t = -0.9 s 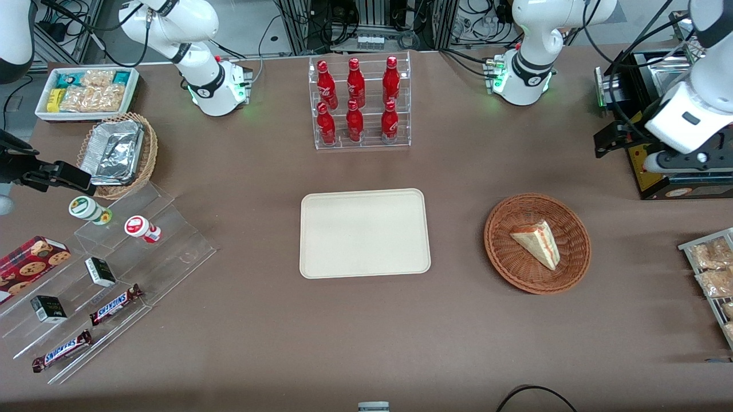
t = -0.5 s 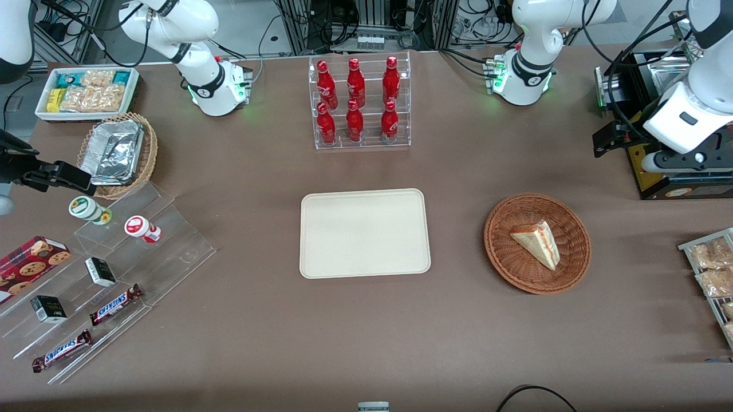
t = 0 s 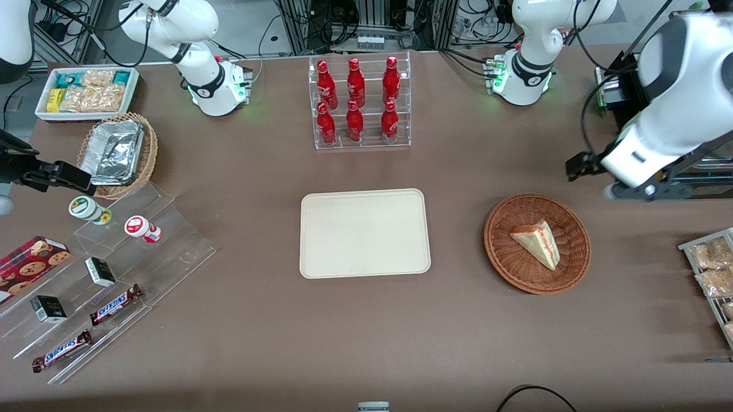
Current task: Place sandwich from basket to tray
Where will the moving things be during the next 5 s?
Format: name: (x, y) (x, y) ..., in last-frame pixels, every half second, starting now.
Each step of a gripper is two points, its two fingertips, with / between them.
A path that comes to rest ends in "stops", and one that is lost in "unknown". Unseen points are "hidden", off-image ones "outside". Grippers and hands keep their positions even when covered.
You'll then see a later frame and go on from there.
wrapped triangular sandwich: (538, 243) (538, 243) (538, 243) (538, 243) (538, 243) (538, 243) (538, 243) (538, 243) (539, 245) (509, 246) (452, 237)
gripper: (571, 178)/(613, 178) (546, 206)/(583, 207) (541, 215)/(577, 215) (540, 227)/(570, 214) (539, 238)/(557, 215) (534, 238)/(552, 214) (530, 241)/(547, 218) (531, 239)/(543, 222) (541, 238)/(546, 231) (508, 233)/(512, 230) (438, 214)/(443, 212)

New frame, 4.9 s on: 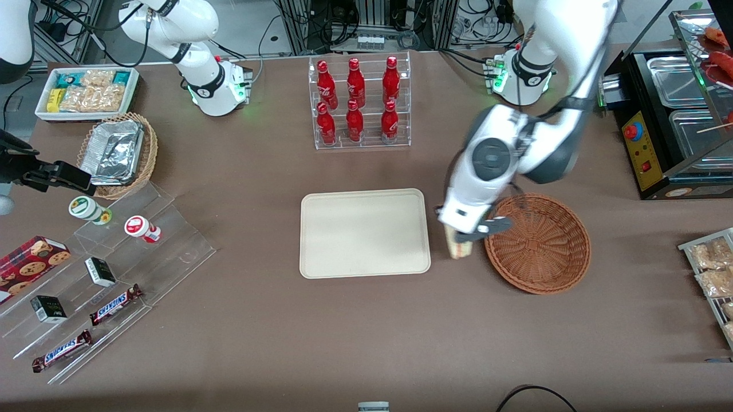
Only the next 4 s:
wrapped triangular sandwich: (459, 238) (429, 235) (399, 233) (369, 230) stops
gripper: (454, 216)/(460, 214) (397, 210)/(403, 209) (369, 209)/(374, 208) (365, 215)/(370, 214) (365, 217)/(370, 216) (358, 220)/(375, 215) (348, 220)/(379, 214) (380, 226)/(415, 218) (442, 226)/(480, 225)

